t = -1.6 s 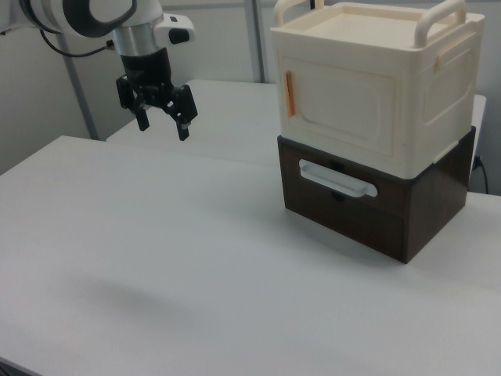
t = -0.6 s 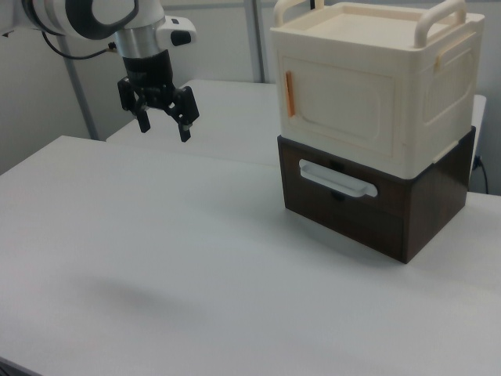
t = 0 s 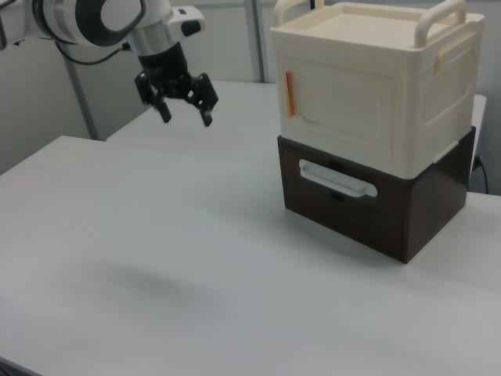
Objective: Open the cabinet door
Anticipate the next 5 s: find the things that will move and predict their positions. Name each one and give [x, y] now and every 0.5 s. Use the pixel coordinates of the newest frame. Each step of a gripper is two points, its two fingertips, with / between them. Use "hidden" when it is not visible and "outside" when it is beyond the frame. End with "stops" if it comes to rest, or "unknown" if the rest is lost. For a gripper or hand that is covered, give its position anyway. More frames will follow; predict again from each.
cream cabinet door with copper handle: [337, 104] [337, 104] [337, 104] [337, 104] [337, 104] [337, 104] [337, 104] [337, 104] [336, 106] [334, 110] [332, 113]
gripper: [208, 124]/[171, 120] [237, 100]/[215, 96] [263, 87]/[243, 79] [279, 83]/[259, 75] [294, 75]/[274, 68] [299, 78]/[282, 74] [296, 79]/[284, 77] [291, 79]/[287, 78] [290, 80]/[286, 79] [282, 86]/[278, 85] [278, 101]/[268, 99]

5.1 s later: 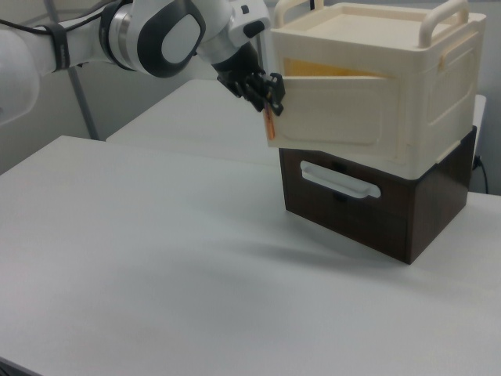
cream cabinet door with copper handle: [331, 114] [328, 126] [329, 134] [329, 131] [326, 123] [326, 121] [328, 120] [332, 124] [335, 127] [340, 132] [346, 140]
gripper: [279, 110]/[265, 108] [294, 138]/[255, 134] [305, 157]/[258, 151] [282, 147]/[241, 135] [293, 151]/[254, 136] [304, 147]/[267, 131] [282, 127]/[249, 112] [274, 119]/[244, 101] [286, 126]/[257, 107] [304, 142]/[269, 124] [320, 153]/[280, 136]

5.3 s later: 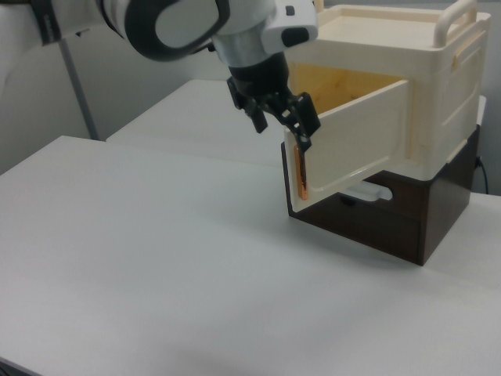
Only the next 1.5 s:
gripper: [305, 148]/[265, 131] [261, 132]/[220, 117] [182, 116]/[146, 102] [170, 131]/[136, 120]

